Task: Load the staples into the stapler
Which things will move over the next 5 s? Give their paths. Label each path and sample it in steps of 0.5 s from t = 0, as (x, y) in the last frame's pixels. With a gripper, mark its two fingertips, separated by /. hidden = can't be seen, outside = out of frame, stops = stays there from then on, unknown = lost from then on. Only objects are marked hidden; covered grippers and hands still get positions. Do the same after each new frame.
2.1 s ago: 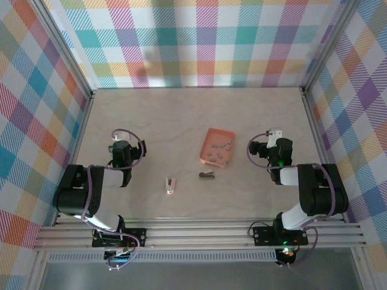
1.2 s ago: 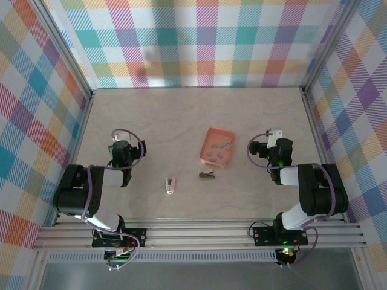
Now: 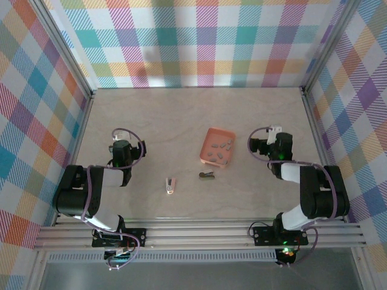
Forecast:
pink plastic tray: (218, 147) (218, 147) (216, 147) (207, 141) (199, 137) stops
small black and white stapler: (207, 175) (207, 175) (207, 175) (207, 175) (207, 175) (207, 175) (207, 175) (207, 175) (207, 174) (205, 169) (204, 164)
grey staple strip: (215, 146) (215, 146) (214, 145) (206, 141) (197, 137) (197, 137) hidden hidden hidden (197, 137) (197, 137)
robot's left gripper: (120, 145)/(140, 142) (136, 131)/(152, 130) (161, 149)/(175, 147) (159, 152)/(173, 150) (173, 157)/(185, 162) (197, 167)/(202, 180) (205, 169)/(206, 182) (206, 172)/(207, 183) (206, 175)/(206, 181) (203, 165)/(204, 171) (201, 160)/(203, 167)
robot's right gripper: (254, 138)/(273, 138) (251, 129)/(269, 135) (223, 152)/(237, 162) (207, 138)/(220, 145) (204, 130)/(217, 136) (227, 145)/(241, 151) (233, 154)/(246, 160) (233, 155)/(246, 161) (234, 156)/(247, 162) (222, 165)/(233, 165) (208, 165)/(214, 164)

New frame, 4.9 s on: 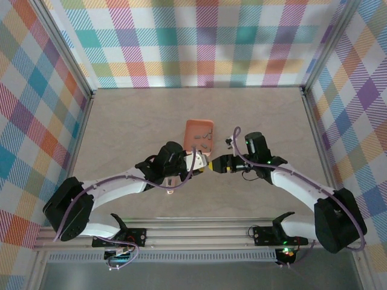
small black and white stapler: (204, 164) (205, 162) (206, 161) (206, 161) (206, 162) (203, 164) (201, 172) (200, 171) (200, 170) (200, 169) (201, 167)
robot's left gripper: (201, 160)/(203, 167) (201, 159)/(203, 165) (201, 159)/(203, 165) (201, 157)/(203, 164) (199, 155)/(203, 170) (192, 151)/(196, 165) (199, 158)/(199, 171) (202, 162)/(200, 174) (203, 164)/(202, 172) (201, 164)/(201, 168) (198, 161)/(198, 165)
robot's right gripper: (209, 165)/(216, 164) (205, 163)/(208, 163) (204, 161)/(206, 161) (204, 161)/(206, 162) (207, 163)/(208, 162) (211, 169)/(211, 166) (208, 173)/(208, 170) stops

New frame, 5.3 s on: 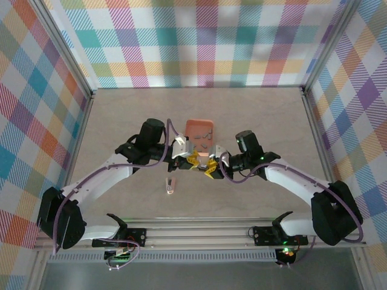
small black and white stapler: (201, 166) (199, 165) (198, 165) (198, 165) (198, 161) (204, 163) (209, 169) stops
robot's left gripper: (198, 158)/(198, 162) (198, 155)/(198, 159) (198, 155)/(198, 159) (198, 156)/(198, 160) (198, 150)/(198, 161) (161, 139)/(179, 147) (146, 146)/(166, 147) (146, 146)/(166, 147) (147, 148)/(167, 149) (150, 155)/(169, 154) (149, 156)/(168, 155)
robot's right gripper: (206, 172)/(207, 168) (204, 174)/(206, 164) (206, 170)/(209, 157) (197, 172)/(198, 160) (195, 165)/(195, 162) (204, 164)/(207, 163) (208, 167)/(212, 167) (205, 168)/(212, 169) (204, 161)/(214, 162) (211, 165)/(221, 168) (204, 167)/(212, 170)

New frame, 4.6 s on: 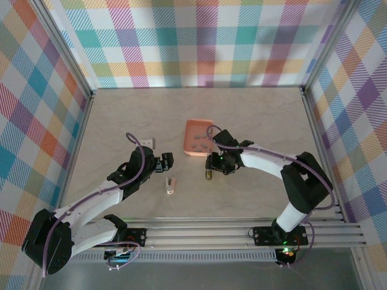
robot's left gripper: (150, 156)/(168, 155) (149, 156)/(168, 155) (148, 158)/(167, 157) (144, 161)/(164, 158) (145, 163)/(165, 160) (146, 163)/(165, 161) (147, 163)/(166, 161) stops
robot's right gripper: (209, 167)/(218, 169) (204, 168)/(212, 170) (206, 157)/(215, 158) (199, 131)/(207, 129) (197, 139)/(199, 132) (198, 137)/(197, 129) (197, 139)/(197, 132) (196, 140)/(195, 134) (196, 140)/(196, 138) (196, 138)/(195, 137) (200, 133)/(200, 132)

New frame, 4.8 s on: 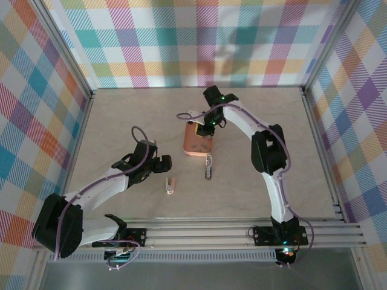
robot's left gripper: (147, 162)/(167, 161) (151, 158)/(170, 157) stops
robot's right gripper: (197, 134)/(197, 132) (212, 145)/(213, 144) (230, 165)/(232, 165) (234, 170)/(236, 170) (233, 171)/(239, 170) (232, 170)/(237, 170) (232, 170)/(237, 170) (233, 170)/(236, 170) (229, 166)/(237, 166) (204, 163)/(216, 162) (203, 160)/(212, 159)

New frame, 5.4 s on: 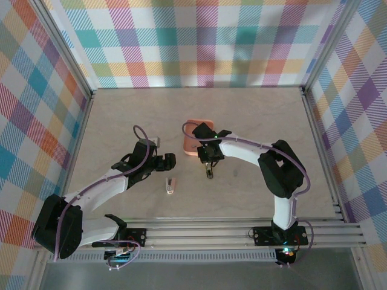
small black and white stapler: (208, 167) (205, 164) (197, 169) (196, 167) (196, 166) (197, 164) (195, 161) (193, 161) (195, 166) (193, 172) (193, 173)
robot's left gripper: (154, 159)/(172, 158) (172, 156)/(184, 165) (188, 159)/(191, 173) (195, 162)/(197, 173) (197, 164)/(198, 170) (197, 164)/(198, 169) (195, 160)/(196, 165) (193, 159)/(194, 164) (194, 163)/(195, 169) (194, 170)/(193, 176) (193, 170)/(193, 176)
robot's right gripper: (205, 158)/(209, 157) (199, 156)/(201, 153) (192, 165)/(191, 161) (190, 164)/(190, 159) (190, 166)/(189, 157) (209, 162)/(212, 153) (214, 157)/(220, 153) (232, 159)/(239, 159) (232, 164)/(239, 165) (233, 166)/(240, 167) (232, 170)/(239, 171)

